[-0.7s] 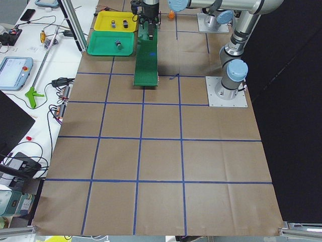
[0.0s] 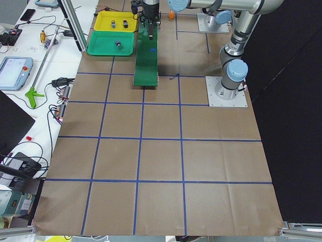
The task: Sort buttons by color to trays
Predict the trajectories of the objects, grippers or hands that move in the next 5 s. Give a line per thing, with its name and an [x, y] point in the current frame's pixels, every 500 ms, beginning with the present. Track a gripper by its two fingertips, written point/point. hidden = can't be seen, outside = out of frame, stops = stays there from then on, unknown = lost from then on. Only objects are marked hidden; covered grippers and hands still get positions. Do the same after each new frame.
green push button: hidden hidden hidden hidden hidden [108, 39] [106, 45] stops
robot's right gripper: [156, 26]/[146, 27] [153, 25]/[150, 25] [149, 14]/[145, 14] [134, 14]/[129, 14] [115, 28]/[111, 27] [112, 39]/[106, 38] [121, 27]/[109, 25] [136, 12]/[126, 9] [148, 1]/outside outside outside

